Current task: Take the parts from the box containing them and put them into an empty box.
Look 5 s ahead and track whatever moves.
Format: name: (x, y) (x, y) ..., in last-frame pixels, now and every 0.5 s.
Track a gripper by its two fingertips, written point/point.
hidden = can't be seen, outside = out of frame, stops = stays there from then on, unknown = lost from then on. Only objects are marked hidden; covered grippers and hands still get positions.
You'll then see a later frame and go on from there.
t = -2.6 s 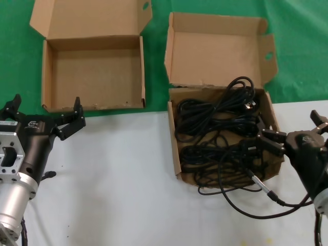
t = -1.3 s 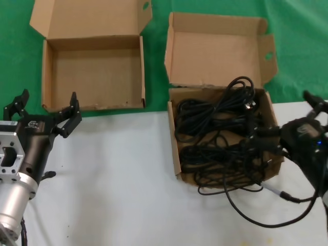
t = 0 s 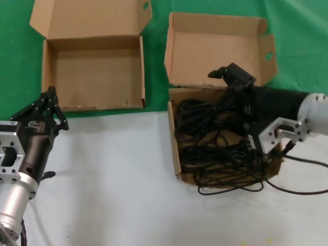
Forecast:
bundled black power cord: (215, 109) (213, 106) (211, 102) (207, 99) (193, 81) (135, 50) (104, 47) (105, 55) stops
robot's right gripper: (227, 121)/(211, 78) (219, 111)/(203, 76) (216, 107)/(207, 87) (212, 105)/(209, 97) (197, 82)/(195, 75) (140, 54)/(138, 47) (112, 46)/(108, 36) (138, 32)/(137, 8) (192, 48)/(211, 5) (199, 69)/(232, 16) (204, 76)/(245, 28)

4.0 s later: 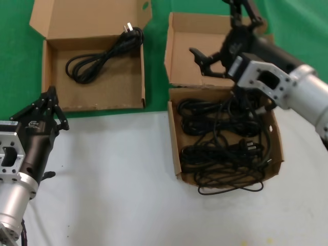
robot's left gripper: (50, 87)/(54, 88) (49, 88)/(55, 88) (44, 89)/(58, 90) (32, 93)/(66, 94) (21, 98)/(71, 99) (16, 101)/(73, 103) stops
robot's right gripper: (192, 48)/(211, 5) (199, 69)/(232, 16) (204, 76)/(245, 28) (213, 84)/(260, 45) (226, 93)/(277, 64) (241, 105)/(294, 88) (254, 117)/(307, 108) stops

